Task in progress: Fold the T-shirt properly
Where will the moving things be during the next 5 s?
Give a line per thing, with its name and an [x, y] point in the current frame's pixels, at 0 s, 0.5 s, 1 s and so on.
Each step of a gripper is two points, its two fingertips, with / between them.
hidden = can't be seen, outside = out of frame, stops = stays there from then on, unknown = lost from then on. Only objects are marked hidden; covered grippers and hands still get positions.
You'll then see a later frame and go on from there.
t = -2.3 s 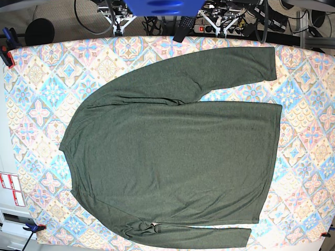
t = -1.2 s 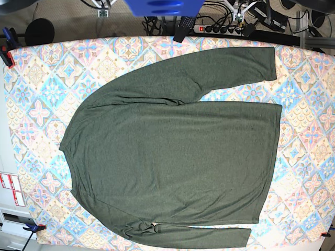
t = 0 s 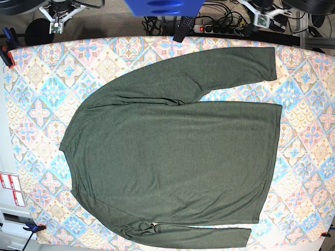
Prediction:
robot's left gripper: [253, 26]/[253, 25] [273, 51]/[265, 52] [279, 57]/[269, 61] [264, 58]/[253, 61] [252, 58]/[251, 58] stops
robot's right gripper: [65, 19]/[64, 19] [74, 26]/[74, 26] [78, 34]/[77, 34] [78, 36]/[77, 36] [77, 51]/[76, 51] [88, 79]/[81, 79] [102, 98]/[92, 95] [103, 98]/[95, 95] [103, 102]/[95, 98] [93, 98]/[85, 93] [95, 106]/[87, 101]

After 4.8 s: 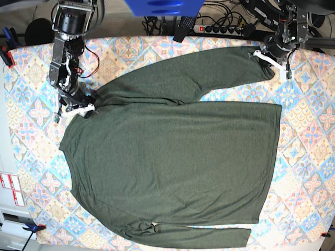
dark green long-sleeved T-shirt: [174, 150] [174, 150] [173, 153] [172, 159] [171, 165] [170, 168] [171, 172] stops
robot's left gripper: [252, 58]/[251, 58] [255, 59]/[254, 59] [262, 85]/[261, 85] [270, 132]/[269, 132] [276, 132]/[275, 132] [272, 132]/[271, 132] [273, 139]/[272, 140] [273, 138]/[272, 139] [280, 121]/[268, 126] [282, 112]/[270, 116] [280, 107]/[268, 112]
robot's right gripper: [94, 106]/[86, 101] [91, 107]/[90, 106] [91, 107]/[90, 106] [91, 107]/[90, 107] [91, 110]/[90, 110] [87, 126]/[86, 126] [83, 141]/[83, 140] [83, 137]/[82, 136] stops

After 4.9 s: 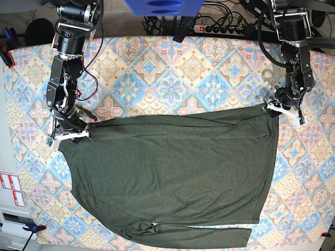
dark green long-sleeved T-shirt: [172, 174] [171, 174] [170, 174] [171, 160] [173, 145] [175, 152] [176, 163] [177, 168] stops
robot's left gripper: [280, 106]/[268, 111] [263, 116]/[252, 120] [258, 114]/[257, 114] [265, 86]/[263, 86] [278, 75]/[276, 75] [277, 106]/[275, 106] [279, 135]/[278, 135] [273, 140]/[272, 140] [271, 125]/[262, 128] [279, 116]/[266, 120] [270, 119]/[258, 124]
robot's right gripper: [83, 136]/[83, 136] [84, 136]/[83, 136] [81, 137]/[81, 136] [70, 107]/[70, 106] [63, 89]/[63, 89] [62, 121]/[61, 121] [71, 128]/[70, 128] [76, 139]/[75, 139] [72, 144]/[67, 139] [71, 132]/[65, 127] [70, 132]/[65, 127]

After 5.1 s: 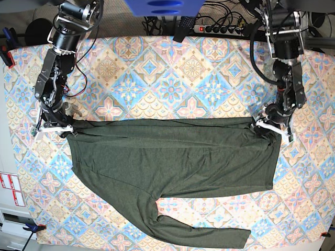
dark green long-sleeved T-shirt: [177, 167] [176, 167] [176, 167] [173, 158] [171, 148] [165, 129] [165, 114] [166, 111] stops
robot's left gripper: [265, 122]/[252, 127] [253, 125]/[251, 125] [255, 124]/[254, 125] [257, 121]/[255, 121] [264, 108]/[263, 108] [264, 86]/[262, 86] [271, 66]/[270, 66] [272, 65]/[269, 65] [284, 65]/[269, 65] [299, 106]/[284, 108] [282, 130]/[269, 134]
robot's right gripper: [71, 132]/[65, 127] [76, 121]/[70, 114] [83, 126]/[79, 116] [85, 125]/[85, 124] [75, 111]/[74, 110] [68, 81]/[67, 80] [68, 63]/[68, 62] [68, 64]/[65, 60] [56, 63]/[53, 59] [51, 69]/[49, 65] [48, 75]/[46, 71]

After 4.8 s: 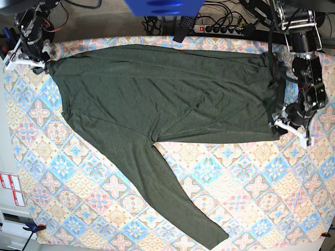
dark green long-sleeved T-shirt: [165, 111] [164, 111] [164, 110] [161, 110] [161, 110] [161, 109] [161, 109] [160, 106] [160, 102] [161, 99] [162, 95]
robot's left gripper: [288, 124]/[274, 128] [277, 129]/[264, 134] [258, 129]/[253, 130] [245, 126]/[244, 126] [252, 116]/[251, 116] [254, 112]/[252, 112] [253, 111]/[252, 111] [261, 115]/[260, 115] [273, 108]/[271, 108] [279, 108]/[278, 108] [288, 102]/[286, 102]
robot's right gripper: [46, 69]/[44, 65] [50, 88]/[48, 84] [53, 100]/[51, 96] [76, 119]/[68, 115] [81, 129]/[69, 127] [83, 126]/[72, 124] [85, 124]/[85, 124] [74, 121]/[74, 121] [78, 103]/[77, 103] [75, 94]/[75, 94] [68, 83]/[68, 83]

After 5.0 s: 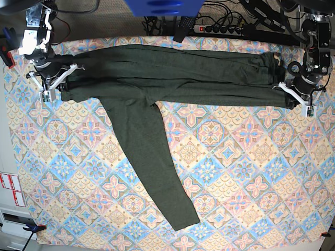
dark green long-sleeved T-shirt: [162, 95] [162, 95] [161, 96] [161, 96] [161, 96] [161, 96] [162, 94] [163, 90] [163, 88] stops
robot's left gripper: [288, 102]/[286, 102] [280, 91]/[277, 91] [293, 102]/[277, 103] [289, 109]/[273, 110] [287, 109]/[271, 110] [286, 107]/[270, 108] [286, 107]/[270, 108] [286, 107]/[270, 108] [286, 107]/[270, 108] [286, 107]/[270, 107] [279, 122]/[262, 122]
robot's right gripper: [68, 83]/[68, 83] [71, 76]/[66, 77] [88, 103]/[80, 104] [109, 116]/[101, 118] [118, 131]/[109, 133] [128, 126]/[118, 128] [133, 123]/[133, 123] [145, 104]/[145, 104] [158, 74]/[157, 75] [167, 61]/[166, 61] [157, 60]/[150, 67]

